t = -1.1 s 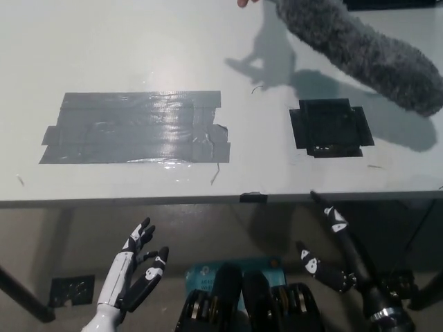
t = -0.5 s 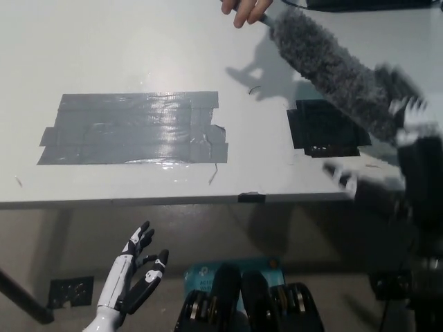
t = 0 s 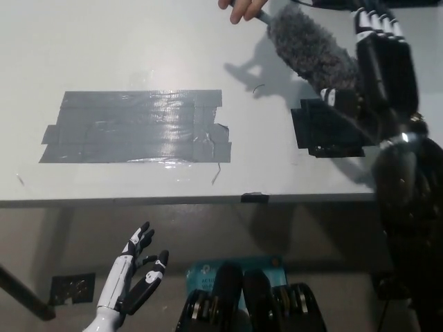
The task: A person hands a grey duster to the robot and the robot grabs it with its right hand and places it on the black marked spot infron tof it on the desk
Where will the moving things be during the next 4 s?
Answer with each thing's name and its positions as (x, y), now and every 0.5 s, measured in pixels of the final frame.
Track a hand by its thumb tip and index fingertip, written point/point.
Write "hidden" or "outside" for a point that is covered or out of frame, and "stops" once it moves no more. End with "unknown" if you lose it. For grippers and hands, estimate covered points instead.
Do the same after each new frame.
grey fluffy duster: (323, 68) (318, 68) (322, 73) (331, 43) (324, 55) (336, 114) (334, 123) (334, 130) (334, 130)
left robot hand: (165, 252)/(147, 223) (166, 251)/(148, 222) (167, 252)/(149, 223) (167, 251)/(150, 222) (171, 246)/(153, 216) stops
right robot hand: (321, 93)/(356, 3) (300, 113)/(323, 39) (323, 104)/(334, 52) (344, 73)/(345, 2) (344, 75)/(328, 26) (347, 129)/(326, 70) (339, 123)/(325, 61) (334, 91)/(342, 22) (340, 71)/(359, 2)
human hand: (232, 1)/(222, 7) (225, 0)/(215, 2) (229, 6)/(220, 19) outside outside outside outside outside outside

